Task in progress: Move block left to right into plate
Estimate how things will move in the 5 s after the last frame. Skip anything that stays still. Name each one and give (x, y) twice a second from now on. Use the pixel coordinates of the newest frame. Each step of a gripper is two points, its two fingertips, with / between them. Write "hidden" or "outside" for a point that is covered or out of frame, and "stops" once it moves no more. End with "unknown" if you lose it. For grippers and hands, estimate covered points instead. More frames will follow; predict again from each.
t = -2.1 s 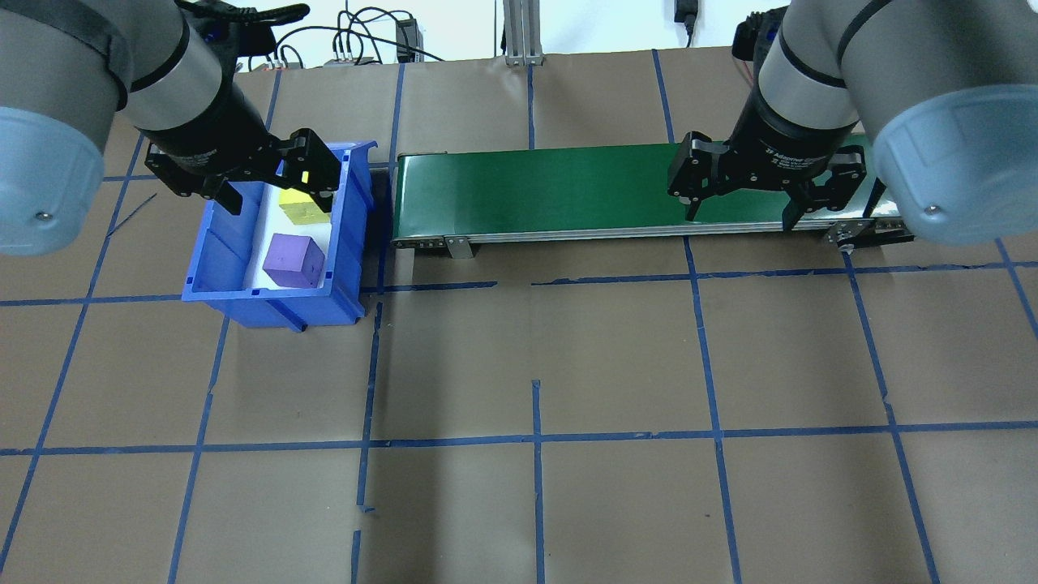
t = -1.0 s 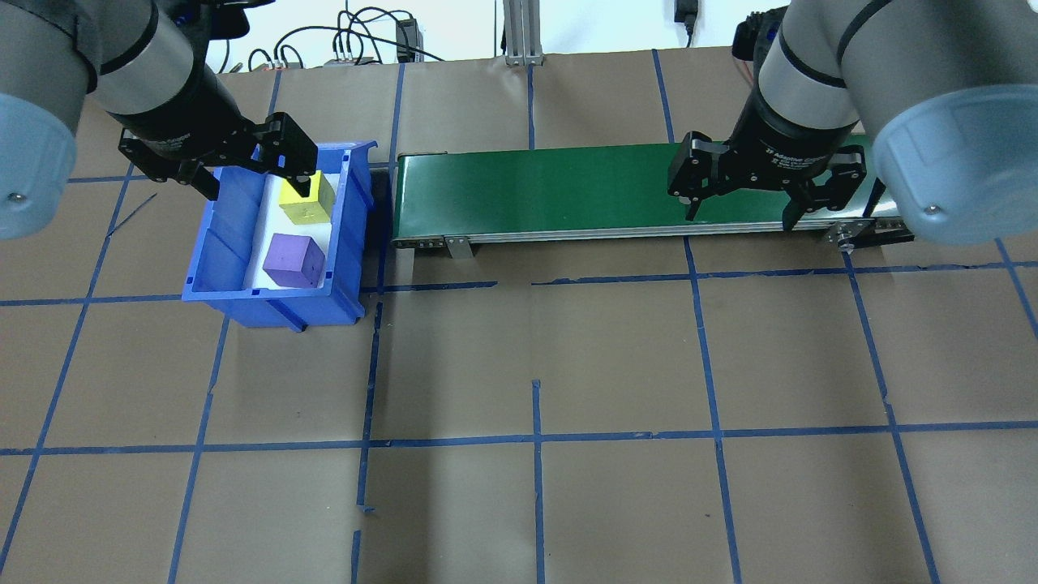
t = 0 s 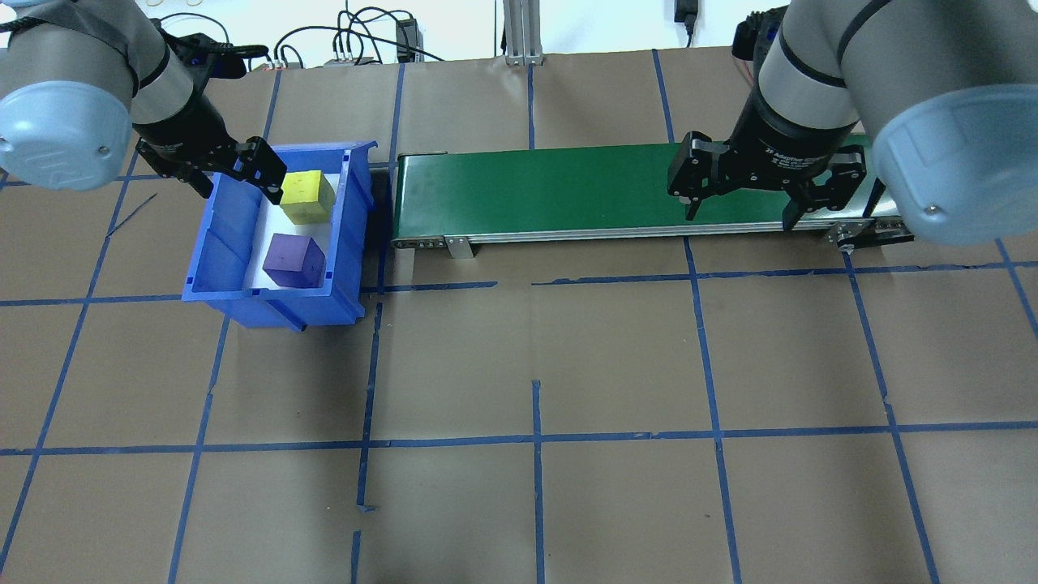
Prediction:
purple cube: (294, 260) (294, 260) (294, 260) (294, 260) (291, 252) (272, 200) (289, 137) (386, 149) (433, 157) (452, 171) (470, 173)
robot's left gripper: (210, 192)/(275, 199) (222, 205)/(281, 210) (240, 219)/(296, 225) (259, 247)/(310, 251) (283, 267)/(302, 269) (258, 206)/(279, 209) (273, 136)/(297, 140) (381, 152)/(404, 153) (402, 159)/(459, 160) (396, 159)/(455, 159) (305, 147)/(369, 145)

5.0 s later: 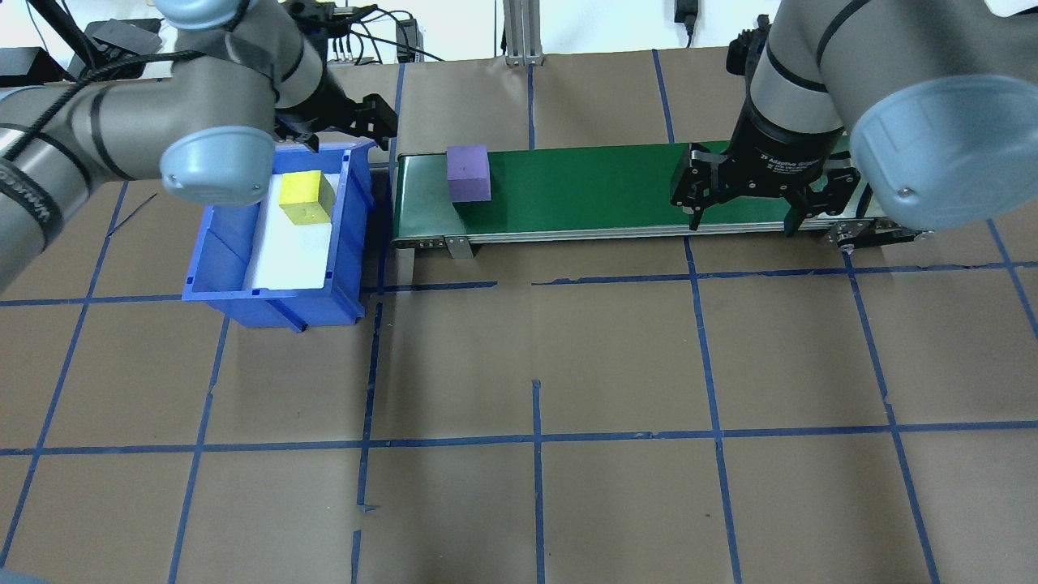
purple cube: (469, 174) (488, 172) (510, 171) (532, 170) (552, 169) (574, 169) (594, 167) (616, 167) (638, 166) (659, 165) (680, 164)
yellow cube: (307, 196) (307, 196) (307, 196) (307, 196) (307, 196) (304, 196) (290, 168) (309, 113) (389, 140) (424, 164) (444, 177)
robot's left gripper: (316, 147)/(381, 145) (235, 164)/(298, 162) (249, 176)/(308, 174) (261, 183)/(317, 180) (274, 191)/(324, 189) (296, 197)/(316, 196) (283, 166)/(304, 166) (294, 102)/(318, 101) (393, 135)/(416, 134) (405, 159)/(457, 159) (403, 162)/(458, 161)
robot's right gripper: (696, 222)/(785, 229) (711, 224)/(797, 227) (726, 197)/(806, 203) (770, 154)/(838, 167) (761, 155)/(816, 171) (769, 163)/(821, 178) (775, 168)/(826, 180) (777, 168)/(823, 181) (776, 165)/(821, 179) (774, 164)/(820, 179) (779, 157)/(825, 170)

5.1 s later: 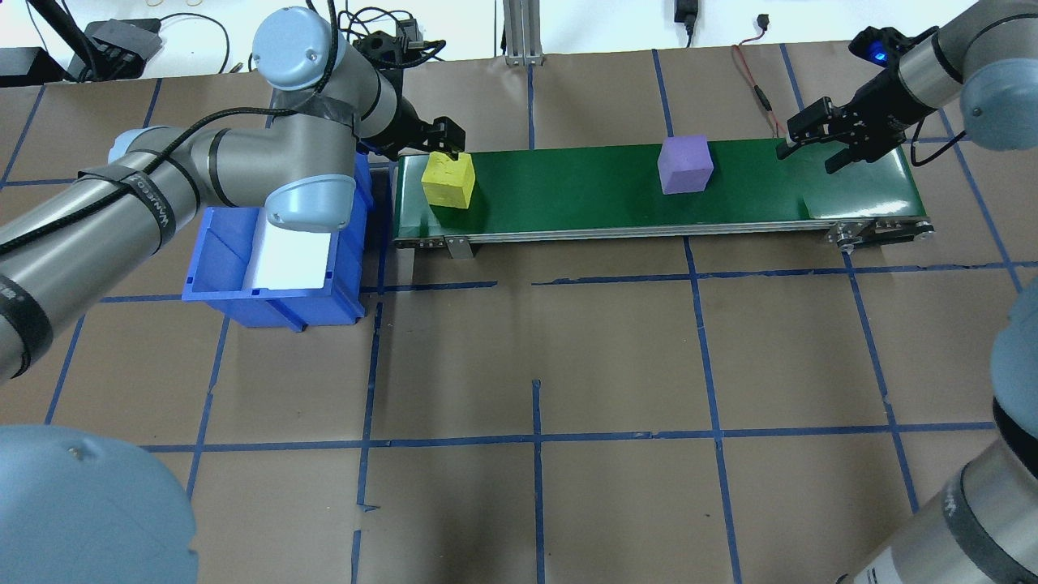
purple cube: (684, 164) (705, 164) (727, 162) (748, 161) (769, 161) (789, 161) (807, 161) (822, 160) (865, 156) (920, 151) hidden
yellow cube: (448, 178) (468, 178) (489, 177) (509, 176) (530, 175) (551, 174) (570, 174) (589, 173) (611, 172) (630, 171) (650, 170)
robot's left gripper: (397, 157)/(454, 156) (312, 161)/(383, 162) (176, 219)/(268, 215) (159, 236)/(253, 232) (154, 234)/(249, 230) (152, 232)/(247, 228) (151, 230)/(247, 226) (153, 230)/(248, 225) (158, 230)/(252, 226) (168, 231)/(262, 228) (173, 230)/(266, 227)
robot's right gripper: (779, 154)/(825, 168) (782, 148)/(828, 161) (785, 149)/(831, 161) (783, 151)/(828, 163) (782, 152)/(828, 164) (781, 153)/(826, 165) (780, 156)/(823, 168) (798, 173)/(817, 177) (838, 168)/(854, 171) (992, 181)/(1012, 181) outside

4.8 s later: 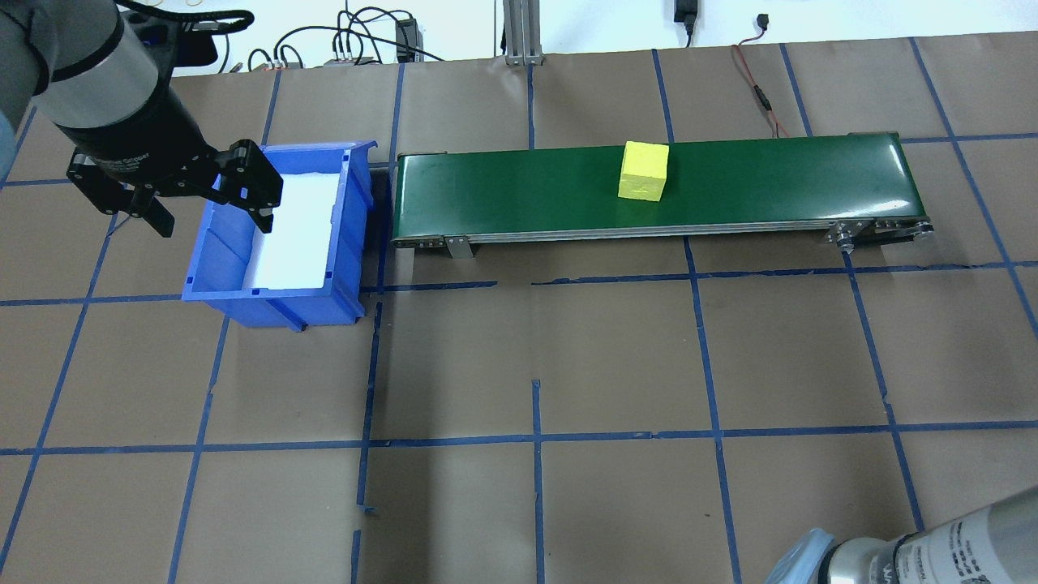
yellow cube: (642, 170) (663, 170) (684, 169) (706, 168) (727, 167) (749, 167) (770, 165) (792, 165) (814, 164) (820, 163) (830, 165)
robot's left gripper: (172, 229)/(265, 226) (182, 230)/(274, 226) (225, 220)/(311, 213) (225, 219)/(311, 213) (224, 219)/(311, 213) (222, 219)/(309, 213) stops
robot's right gripper: outside outside outside outside (965, 180)/(1024, 185) (855, 154)/(904, 176) (826, 145)/(869, 172) (806, 141)/(848, 166) (798, 145)/(839, 169) (795, 154)/(825, 172) (807, 165)/(830, 176)

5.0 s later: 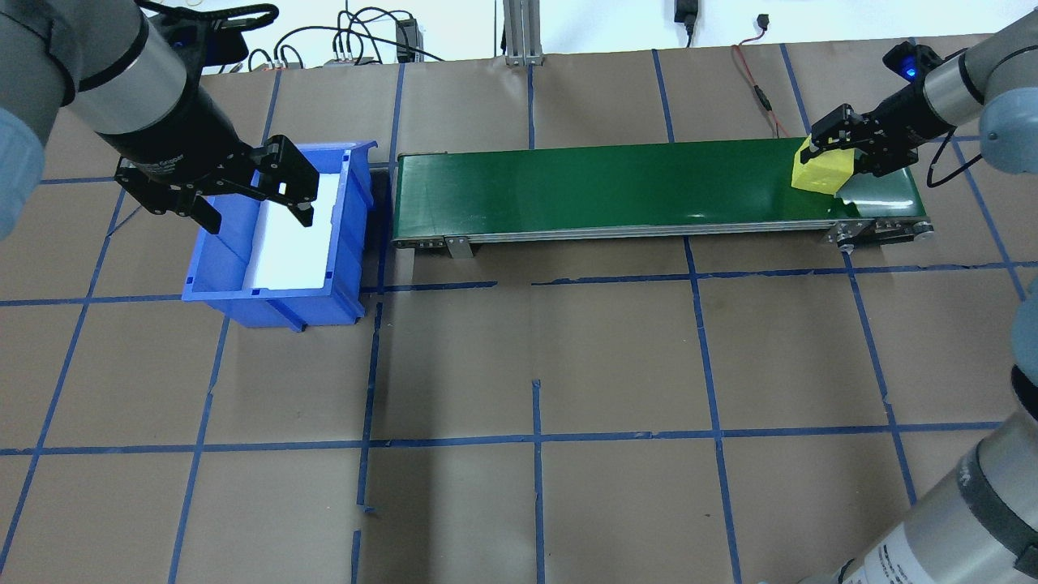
yellow cube: (824, 164) (904, 176) hidden hidden hidden hidden hidden hidden hidden hidden hidden
robot's right gripper: (805, 164)/(827, 176) (863, 170)/(891, 179) outside outside outside outside outside outside outside (981, 196)/outside (798, 173)/(906, 179)

